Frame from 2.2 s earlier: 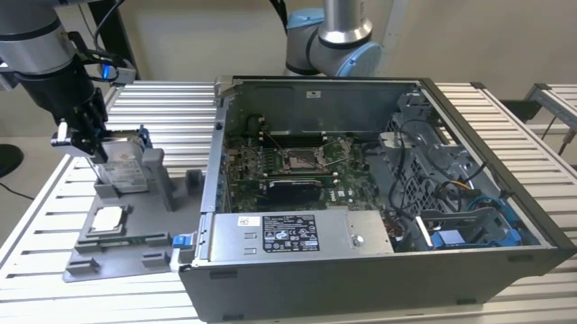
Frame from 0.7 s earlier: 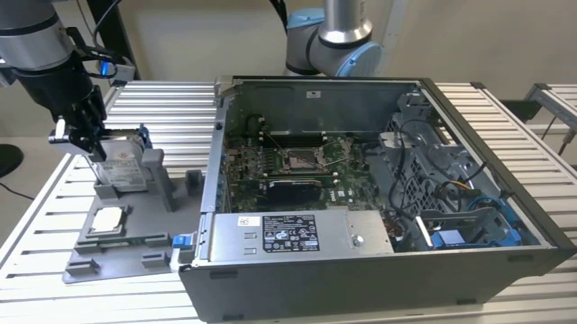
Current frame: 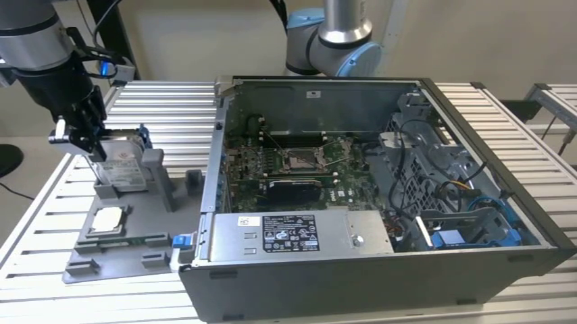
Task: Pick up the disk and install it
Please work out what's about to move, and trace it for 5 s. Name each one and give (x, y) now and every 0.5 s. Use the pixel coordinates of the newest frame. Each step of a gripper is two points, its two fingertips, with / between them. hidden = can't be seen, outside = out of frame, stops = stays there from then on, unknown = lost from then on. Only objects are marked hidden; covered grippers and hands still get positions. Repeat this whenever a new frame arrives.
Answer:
hard disk in blue caddy: (121, 161) (121, 161) (121, 161) (120, 160) (120, 160) (119, 157) (117, 152) (115, 148) (113, 143) (111, 138) (109, 133)
gripper: (100, 153)/(100, 153) (100, 153)/(100, 153) (100, 154)/(100, 154) (100, 154)/(100, 154) (100, 153)/(100, 153) (97, 149)/(97, 149) (94, 143)/(94, 143) (92, 138)/(92, 138) (89, 133)/(89, 133) (87, 128)/(87, 128) (84, 123)/(84, 123)

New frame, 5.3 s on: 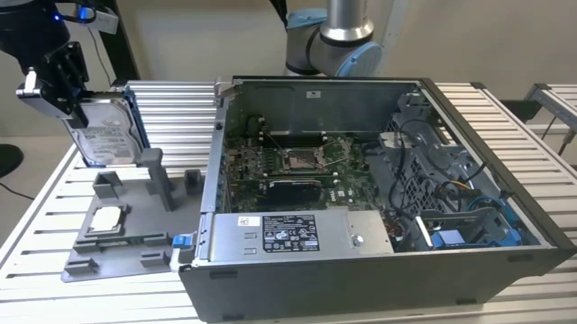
hard disk in blue caddy: (107, 130) (105, 124) (103, 119) (101, 114) (99, 108) (97, 103) (95, 98) (92, 92) (90, 87) (88, 81) (86, 76)
gripper: (82, 119)/(82, 119) (79, 113)/(79, 113) (76, 108)/(76, 108) (73, 101)/(73, 101) (70, 96)/(70, 96) (67, 89)/(67, 89) (64, 83)/(64, 83) (61, 78)/(61, 78) (58, 72)/(58, 72) (54, 64)/(54, 64) (53, 59)/(53, 59)

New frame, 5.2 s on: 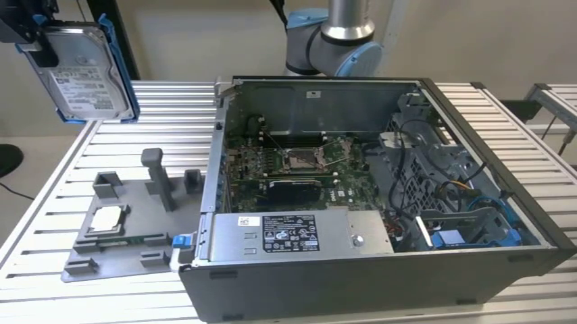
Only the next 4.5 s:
hard disk in blue caddy: (85, 74) (83, 68) (77, 56) (75, 50) (75, 50) (90, 50) (105, 50) (120, 50) (132, 50) (149, 50)
gripper: (54, 58)/(54, 58) (52, 51)/(52, 51) (46, 39)/(46, 39) (43, 32)/(43, 32) (43, 32)/(43, 32) (54, 32)/(54, 32) (70, 32)/(70, 32) (92, 33)/(92, 33) (109, 33)/(109, 33) (127, 34)/(127, 34)

